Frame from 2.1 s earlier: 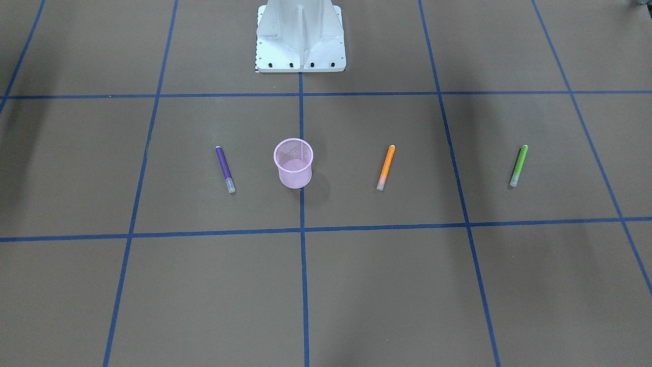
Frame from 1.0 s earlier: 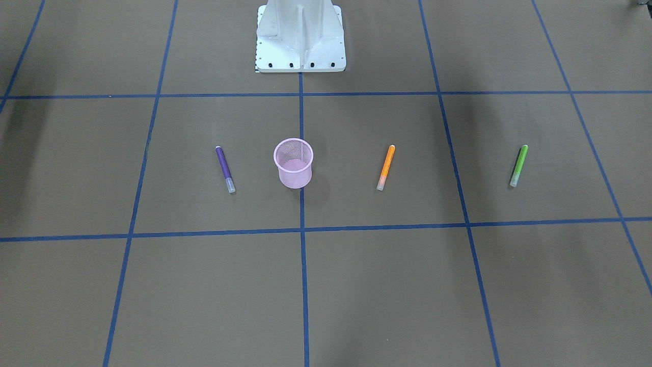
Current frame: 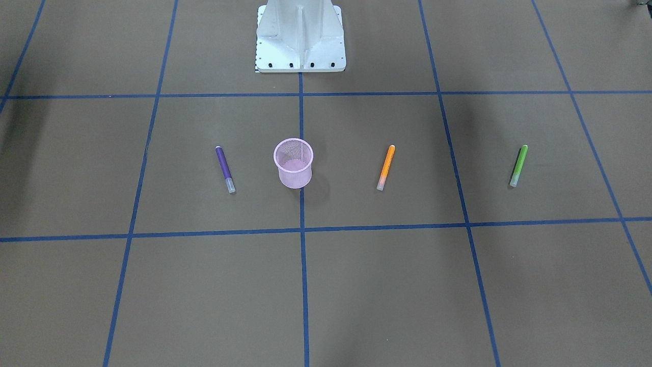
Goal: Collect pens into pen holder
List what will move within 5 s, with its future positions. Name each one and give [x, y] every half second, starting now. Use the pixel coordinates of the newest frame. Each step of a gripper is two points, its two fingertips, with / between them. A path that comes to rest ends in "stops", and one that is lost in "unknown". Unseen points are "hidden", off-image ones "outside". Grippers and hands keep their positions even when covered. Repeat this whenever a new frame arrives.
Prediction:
yellow pen: hidden hidden hidden hidden hidden hidden hidden hidden hidden [133, 203] [192, 180]
robot's right gripper: outside outside outside outside outside outside outside outside outside [94, 218]/[87, 223] [229, 181]/[223, 186]

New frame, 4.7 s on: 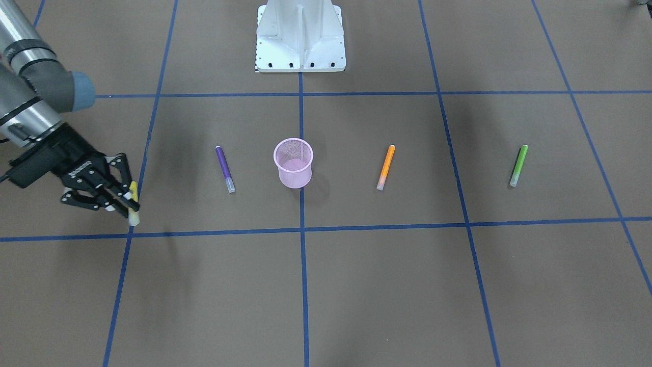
yellow pen: [133, 203] [217, 169] [294, 139] [297, 146] [299, 153] [297, 158] [295, 163] stops
robot's left gripper: outside outside outside outside outside outside outside outside outside/[615, 158] [602, 178]/[566, 166] [556, 177]/[522, 165]
robot's right gripper: [136, 212]/[129, 216] [263, 167]/[256, 171] [299, 142]/[293, 147] [306, 147]/[299, 152] [305, 159]/[299, 162] [306, 163]/[298, 168] [319, 146]/[284, 164] [302, 161]/[261, 177] [239, 186]/[194, 198] [138, 193]/[88, 209] [89, 189]/[36, 207]

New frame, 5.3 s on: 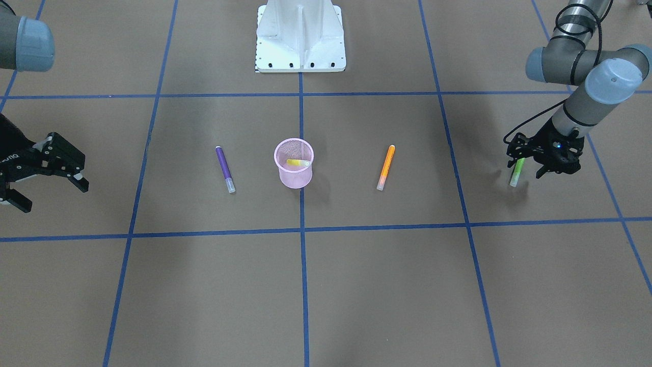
green pen: [519, 166] [520, 167] [521, 167] [521, 167] [521, 167] [521, 167] [519, 167] [518, 167] [517, 167] [510, 167] [500, 167]
robot's left gripper: [538, 177]/[509, 165] [520, 176]/[510, 171] [520, 177]/[509, 172] [519, 177]/[509, 172] [520, 177]/[509, 172] [520, 177]/[510, 172] [518, 176]/[510, 173] [517, 176]/[511, 173] [519, 176]/[510, 173] [517, 176]/[511, 174] [501, 177]/[495, 173]

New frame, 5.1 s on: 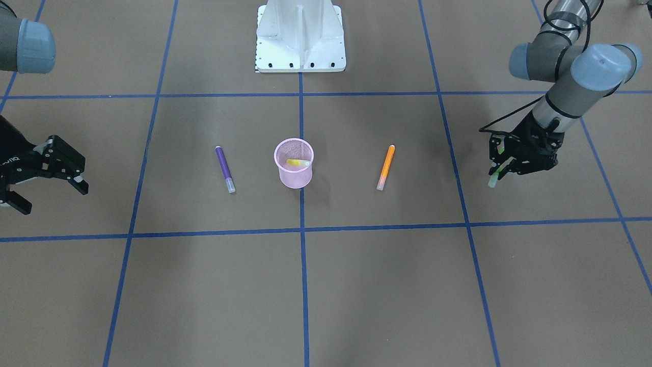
green pen: [499, 167] [430, 159] [363, 151] [335, 151] [307, 152] [289, 154] [292, 161] stops
robot's left gripper: [496, 178]/[490, 174] [439, 181]/[432, 175] [352, 156]/[346, 149] [294, 153]/[288, 147] [287, 163]/[281, 157] [281, 157]/[276, 151] [290, 161]/[269, 138] [298, 164]/[271, 135] [329, 177]/[295, 152] [367, 175]/[331, 160] [392, 174]/[357, 168]

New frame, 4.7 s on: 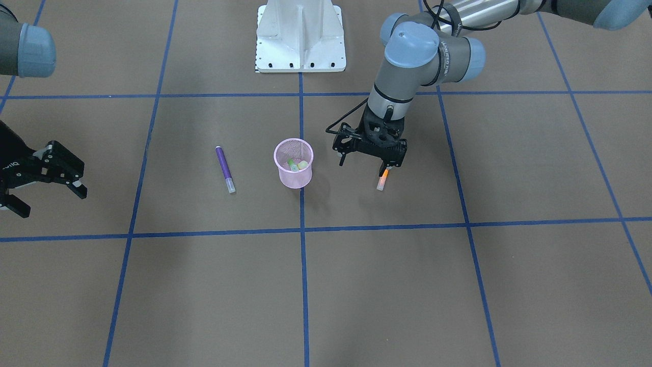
orange pen: [386, 167] [386, 167] [386, 167] [386, 167] [385, 168] [384, 168] [377, 165] [368, 161] [352, 154] [323, 144] [304, 146]
robot's left gripper: [379, 174]/[343, 164] [393, 175]/[358, 168] [391, 182]/[361, 177] [387, 184]/[365, 180] [383, 184]/[369, 181] [388, 182]/[374, 179] [385, 179]/[374, 176] [377, 172]/[371, 170] [351, 167]/[345, 163] [315, 150]/[309, 144] [285, 143]/[279, 137]

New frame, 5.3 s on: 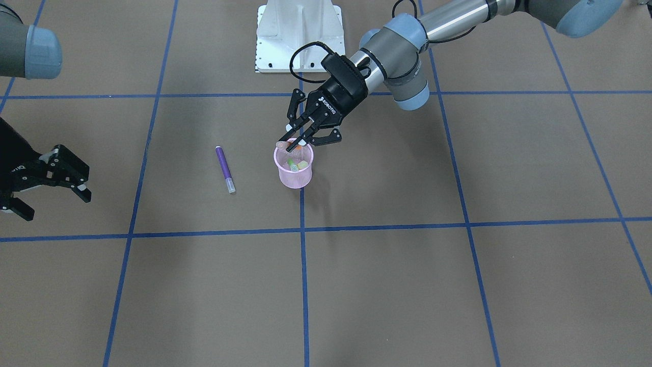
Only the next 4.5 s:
robot's left gripper: [286, 150]/[281, 144] [292, 163]/[280, 151] [303, 166]/[274, 136] [309, 150]/[277, 120] [390, 158]/[349, 133] [486, 171]/[440, 153] [503, 157]/[457, 139] [502, 153]/[456, 135] stops
robot's right gripper: [88, 199]/[35, 216] [89, 200]/[36, 217] [90, 199]/[37, 216] [93, 196]/[41, 212] [132, 189]/[82, 202] [185, 179]/[140, 188] [230, 165]/[192, 181] [239, 173]/[207, 190] [239, 174]/[213, 184] [239, 175]/[218, 182]

